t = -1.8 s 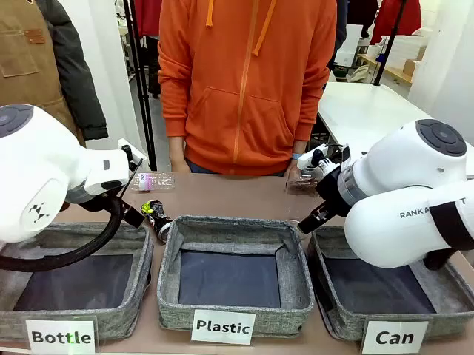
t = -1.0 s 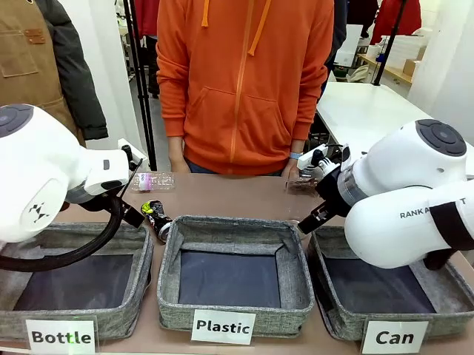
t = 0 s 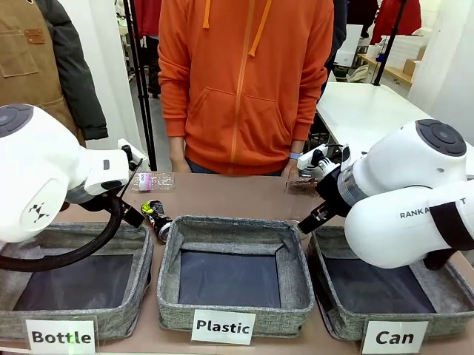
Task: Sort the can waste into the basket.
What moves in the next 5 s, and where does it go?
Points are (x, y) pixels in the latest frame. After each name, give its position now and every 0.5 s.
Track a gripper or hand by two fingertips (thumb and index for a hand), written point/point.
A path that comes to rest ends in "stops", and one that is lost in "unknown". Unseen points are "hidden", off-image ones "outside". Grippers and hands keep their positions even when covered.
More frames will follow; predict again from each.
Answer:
brown glass bottle: (324, 187) (324, 187) (324, 187) (324, 187) (324, 187) (324, 187) (295, 170) (256, 154) (210, 158) (151, 197) (104, 255)
hand on the left: (190, 174)/(184, 185) (193, 174)/(187, 186) (193, 174)/(187, 186) (193, 174)/(187, 186) (191, 173)/(185, 185) (190, 173)/(184, 184) (204, 172)/(196, 179) (233, 150)/(221, 171) (224, 147)/(201, 170) (171, 182)/(138, 197) (123, 238)/(87, 248)
hand on the right: (281, 176)/(286, 187) (284, 176)/(289, 187) (284, 176)/(289, 186) (274, 172)/(282, 177) (296, 182)/(306, 189) (314, 190)/(324, 198) (289, 167)/(288, 182) (262, 146)/(248, 166) (250, 143)/(238, 156) (265, 160)/(264, 169) (283, 175)/(287, 184)
robot's left gripper: (140, 225)/(114, 208) (145, 224)/(118, 210) (38, 190)/(36, 193) outside outside outside outside (85, 167)/(59, 176) (96, 161)/(66, 172) (106, 154)/(73, 166) outside
robot's right gripper: (324, 211)/(299, 228) (334, 213)/(308, 228) (407, 198)/(390, 185) outside outside stops

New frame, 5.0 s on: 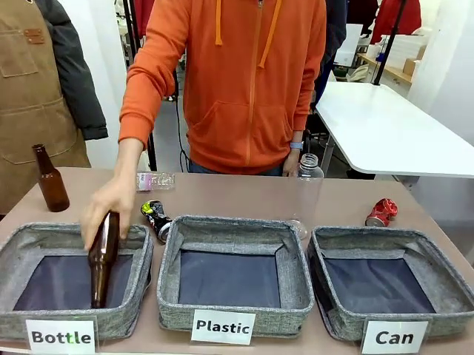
brown glass bottle: (104, 255) (95, 265) (85, 273) (68, 278) (49, 283) (49, 283) (46, 284) stops
hand on the left: (123, 238)/(87, 248) (119, 232)/(88, 244) (145, 207)/(123, 216) (192, 167)/(184, 172) (168, 173)/(161, 183) (168, 174)/(161, 184) (166, 174)/(160, 184) (171, 173)/(165, 183) (178, 173)/(172, 184) (185, 174)/(179, 185) (189, 174)/(183, 186)
hand on the right: (283, 175)/(287, 184) (282, 175)/(287, 182) (276, 175)/(281, 183) (263, 176)/(267, 187) (260, 175)/(263, 187) (261, 175)/(264, 186) (262, 175)/(265, 186) (256, 161)/(257, 171) (263, 168)/(275, 185) (274, 182)/(299, 206) (282, 189)/(307, 217)
robot's left gripper: outside outside outside outside (90, 187)/(57, 198) (99, 186)/(65, 197) (137, 179)/(100, 194) (163, 179)/(128, 194) (171, 205)/(137, 218) (172, 211)/(141, 224) (170, 218)/(148, 226)

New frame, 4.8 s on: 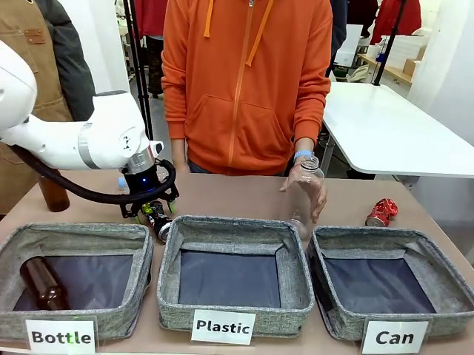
large clear plastic bottle: (302, 200) (289, 196) (275, 193) (261, 190) (233, 257) (232, 265) (231, 273) stops
crushed black Pepsi can: (158, 220) (157, 215) (157, 210) (157, 204) (89, 173) (78, 177) (68, 181) (75, 190) (141, 207) (259, 218) (354, 227)
hand on the left: (190, 174)/(184, 186) (189, 174)/(183, 185) (188, 174)/(182, 185) (187, 174)/(181, 185) (187, 173)/(181, 184) (183, 173)/(177, 184) (180, 172)/(174, 184) (174, 173)/(167, 184) outside outside (168, 173)/(160, 183)
hand on the right: (281, 190)/(314, 219) (284, 187)/(297, 215) (287, 184)/(280, 212) (290, 181)/(264, 208) (272, 200)/(229, 197) (272, 190)/(248, 193) (272, 180)/(268, 189) (265, 176)/(268, 187) stops
robot's left gripper: (172, 214)/(142, 225) (165, 220)/(154, 224) (162, 221)/(158, 222) (160, 208)/(157, 210) (108, 180)/(105, 182) (106, 180)/(102, 182) (96, 182)/(93, 184) (99, 185)/(96, 187) (155, 207)/(151, 207) (309, 211)/(306, 209) (392, 241)/(389, 237)

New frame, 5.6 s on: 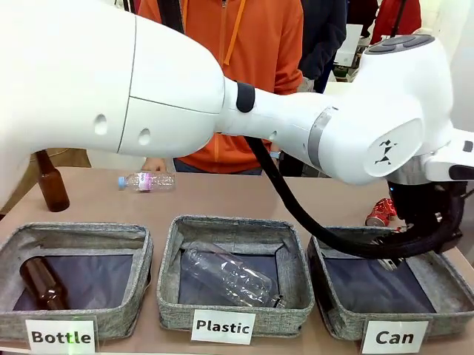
brown glass bottle: (52, 181) (52, 181) (61, 180) (96, 169) (157, 148) (160, 156) (130, 198) (116, 255) (111, 266) (102, 273) (96, 276)
crushed black Pepsi can: (400, 246) (420, 275) (407, 273) (400, 271) stops
hand on the left: (164, 172)/(154, 180) (108, 156)/(93, 154) (90, 173)/(66, 169) (104, 168)/(80, 169) (160, 136)/(143, 153) (177, 142)/(144, 157) (153, 183)/(108, 200) (134, 228)/(98, 259) (128, 231)/(101, 257) (162, 187)/(149, 200) (177, 167)/(171, 175)
hand on the right: (262, 176)/(267, 187) (270, 176)/(274, 187) (272, 176)/(276, 187) (272, 176)/(276, 187) (269, 176)/(273, 188) (270, 177)/(274, 189) (270, 177)/(274, 188) (271, 176)/(275, 187) (271, 176)/(274, 187) (266, 176)/(270, 188) (257, 176)/(261, 188)
robot's left gripper: (439, 254)/(425, 239) (436, 249)/(415, 229) (442, 247)/(406, 216) (397, 211)/(350, 191) (262, 144)/(227, 154) (51, 124)/(45, 164) outside outside outside outside outside

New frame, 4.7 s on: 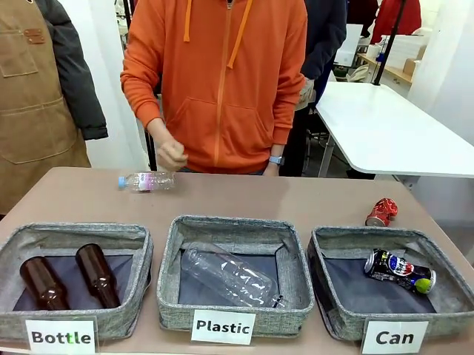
small plastic bottle with blue cap: (147, 182) (147, 182) (147, 182) (147, 182) (147, 182) (147, 182) (147, 182) (171, 172) (207, 162) (234, 186) (250, 246)
hand on the left: (186, 157)/(180, 163) (171, 173)/(164, 183) (170, 173)/(163, 183) (168, 174)/(161, 184) (168, 174)/(161, 184) (189, 164)/(182, 170) (173, 171)/(167, 183) (181, 163)/(180, 183) (210, 149)/(216, 174) (230, 165)/(246, 188) (237, 181)/(262, 189)
hand on the right: (263, 176)/(267, 189) (253, 175)/(257, 187) (255, 175)/(259, 187) (256, 175)/(260, 186) (257, 175)/(262, 186) (260, 176)/(265, 187) (266, 176)/(270, 188) (269, 176)/(274, 188) (271, 176)/(276, 188) (274, 176)/(279, 188) (276, 176)/(280, 188)
robot's right gripper: outside outside outside (454, 180)/(427, 172) outside/(445, 187) (458, 197)/(416, 191) (419, 196)/(383, 188) (415, 200)/(380, 189) (409, 210)/(379, 191) (406, 216)/(375, 200) (403, 228)/(372, 213)

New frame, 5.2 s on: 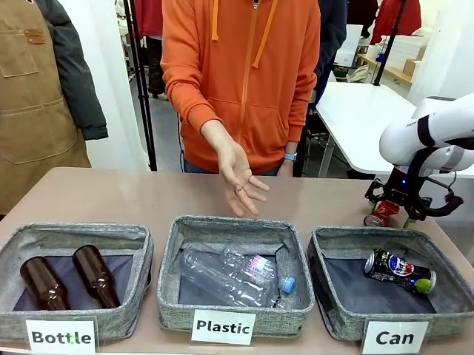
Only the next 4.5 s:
crushed red can: (381, 214) (388, 216) (390, 215) (415, 194) (435, 188) (435, 231) (435, 247) (419, 276) (403, 305) (403, 305)
hand on the left: (240, 188)/(268, 189) (226, 166)/(235, 163) (199, 172)/(193, 180) (182, 172)/(176, 182) (166, 172)/(161, 184) (160, 176)/(155, 188) (165, 174)/(160, 187) (178, 175)/(172, 187) (191, 175)/(185, 188) (212, 175)/(206, 188)
hand on the right: (277, 176)/(281, 188) (276, 177)/(279, 189) (267, 176)/(271, 189) (262, 176)/(266, 188) (258, 176)/(262, 188) (261, 179)/(265, 191) (264, 175)/(267, 187) (274, 176)/(278, 188) (284, 177)/(288, 188) (305, 179)/(308, 192)
robot's right gripper: (394, 228)/(379, 220) (387, 227)/(384, 225) (392, 227)/(382, 222) (401, 204)/(390, 201) (435, 194)/(425, 195) (429, 239)/(431, 246) (420, 236)/(459, 257) (423, 234)/(461, 253) (428, 233)/(467, 254) (458, 213)/outside

